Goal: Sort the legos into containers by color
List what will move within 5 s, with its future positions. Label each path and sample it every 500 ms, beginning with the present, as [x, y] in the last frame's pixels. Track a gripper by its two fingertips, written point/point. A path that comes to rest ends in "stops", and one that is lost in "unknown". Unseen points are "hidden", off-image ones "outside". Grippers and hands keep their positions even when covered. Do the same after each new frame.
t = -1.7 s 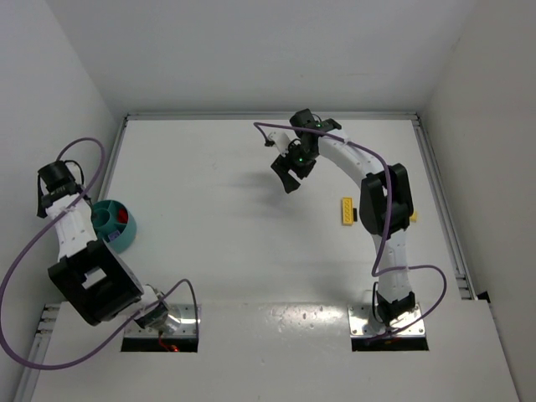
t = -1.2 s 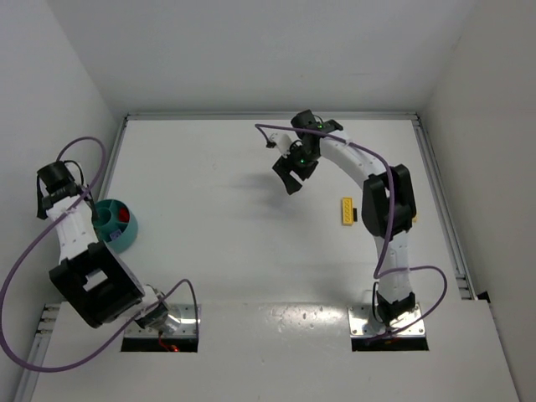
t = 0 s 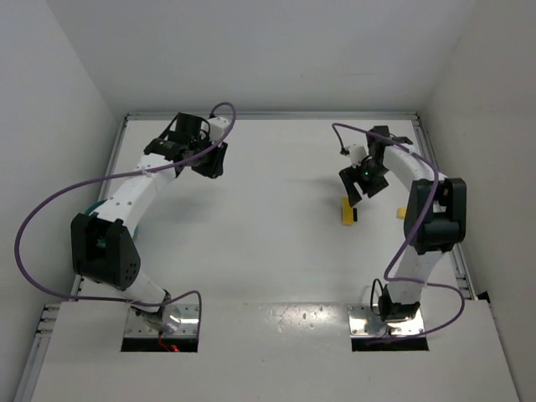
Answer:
long yellow lego brick: [347, 211] [347, 211] [347, 211] [345, 207] [325, 190] [316, 193] [314, 189] [308, 189] [302, 189] [299, 189] hidden
robot's left gripper: [215, 168]/[223, 172] [204, 163]/[217, 168] [197, 163]/[212, 168] [185, 169]/[209, 175] [220, 173]/[234, 192] [274, 201]/[270, 219] [303, 200]/[295, 212] [308, 198]/[300, 209] [306, 200]/[299, 209] [304, 200]/[302, 202] [301, 197]/[300, 200]
robot's right gripper: [351, 204]/[367, 197] [343, 202]/[360, 197] [337, 207]/[353, 205] [339, 201]/[346, 201] [320, 182]/[326, 183] [310, 186]/[316, 188] [310, 182]/[317, 184] [304, 182]/[310, 184] [296, 183]/[303, 185] [293, 182]/[300, 185] [287, 159]/[308, 168]

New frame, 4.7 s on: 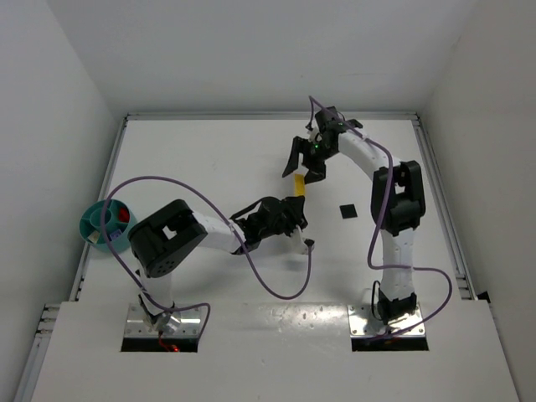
long yellow lego brick: [299, 188] hidden hidden [123, 191] [104, 222] [100, 215] [96, 211] [98, 212] [103, 214] hidden [106, 215]
robot's left gripper: [304, 199]/[302, 201] [293, 192]/[292, 195] [213, 137]/[216, 139] [121, 177]/[125, 177] [100, 206]/[104, 205] [99, 200]/[103, 199] [90, 195]/[94, 194] [92, 197]/[96, 196] [90, 200]/[107, 196] [134, 147]/[150, 153] [211, 157]/[220, 167]
robot's right gripper: [285, 176]/[301, 183] [303, 134]/[324, 144] [328, 145]/[353, 149] [331, 153]/[355, 155] [327, 153]/[349, 156] [325, 156]/[347, 158] [325, 159]/[347, 161] [325, 159]/[347, 161] [331, 163]/[354, 161] [379, 184]/[398, 178] [412, 211]/[426, 194]

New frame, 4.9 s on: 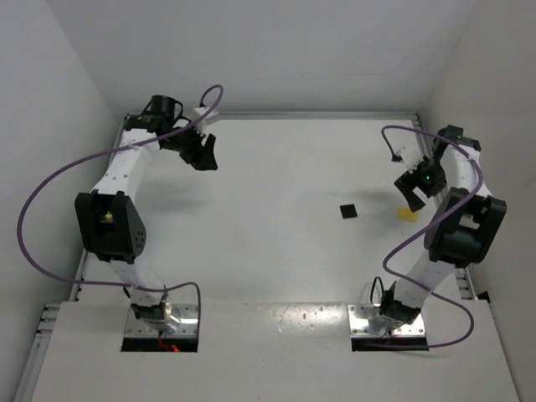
short yellow lego brick: [407, 214] [407, 214] [407, 215] [389, 204] [326, 171] [272, 166] [254, 167] [245, 166] [206, 163] [128, 181] [94, 202]
robot's left gripper: [208, 158]/[217, 168] [220, 161]/[229, 171] [222, 159]/[232, 169] [220, 159]/[231, 169] [229, 162]/[238, 164] [247, 157]/[254, 157] [250, 161]/[257, 159] [252, 163]/[255, 162] [207, 157]/[211, 156] [120, 174]/[127, 172] [85, 198]/[93, 194]
robot's right gripper: [411, 209]/[428, 193] [407, 219]/[410, 203] [404, 229]/[405, 212] [400, 218]/[402, 212] [320, 173]/[322, 166] [262, 166]/[264, 159] [249, 167]/[251, 159] [247, 167]/[249, 160] [270, 173]/[278, 156] [293, 179]/[302, 164] [288, 170]/[297, 156]

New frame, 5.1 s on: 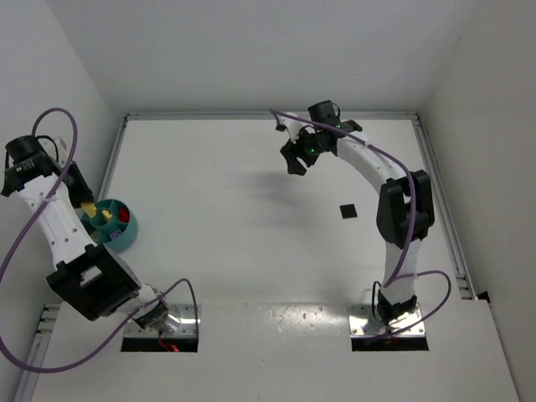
short yellow lego brick: [88, 208] [95, 211] [97, 212] [98, 218] [99, 220] [99, 220] hidden hidden hidden hidden hidden
robot's left gripper: [84, 204]/[92, 200] [92, 208]/[99, 204] [94, 208]/[100, 204] [92, 210]/[103, 204] [99, 191]/[113, 185] [165, 151]/[178, 156] [185, 154]/[196, 159] [185, 156]/[196, 160] [184, 156]/[196, 160] [184, 156]/[196, 160] [189, 172]/[200, 173]
robot's right gripper: [288, 171]/[297, 157] [288, 172]/[297, 159] [289, 172]/[298, 159] [290, 174]/[300, 160] [302, 181]/[312, 168] [351, 203]/[362, 186] [360, 220]/[355, 198] [357, 216]/[350, 196] [356, 225]/[350, 204] [352, 221]/[349, 205] [341, 216]/[341, 206]

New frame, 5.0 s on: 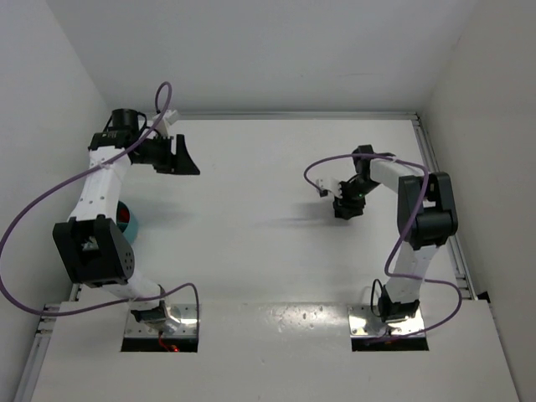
black square lego plate: [342, 210] [280, 176] [241, 162] [231, 171] [228, 174] [226, 175] [226, 176] [219, 175] [154, 169] [107, 181] [94, 202]
robot's left gripper: [188, 170]/[200, 172] [201, 171]/[209, 169] [216, 170]/[221, 168] [220, 170]/[225, 168] [218, 170]/[223, 168] [221, 171]/[225, 170] [223, 173]/[225, 173] [221, 175]/[221, 175] [157, 161]/[158, 161] [108, 180]/[109, 180] [91, 200]/[91, 201]
robot's right gripper: [344, 217]/[343, 207] [279, 173]/[282, 162] [239, 170]/[241, 158] [230, 183]/[232, 172] [231, 182]/[233, 171] [229, 184]/[231, 173] [228, 182]/[230, 171] [229, 191]/[234, 167] [259, 199]/[270, 172] [266, 200]/[275, 175] [263, 195]/[272, 170]

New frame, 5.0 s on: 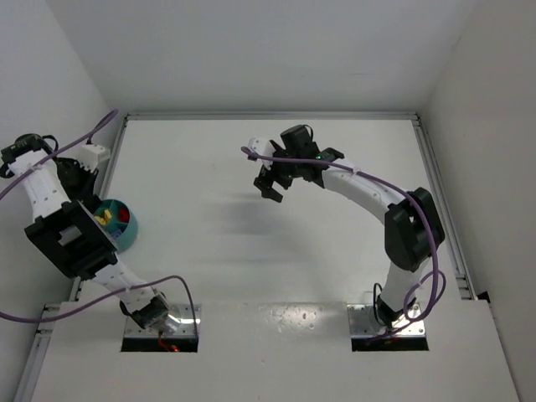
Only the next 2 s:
robot's left gripper: [92, 202]/[93, 203] [89, 200]/[90, 200] [94, 204]/[94, 205] [90, 199]/[98, 204] [141, 128]/[163, 145]
robot's right gripper: [263, 195]/[271, 170] [263, 195]/[271, 170] [263, 193]/[272, 169] [264, 194]/[273, 170] [282, 188]/[301, 171]

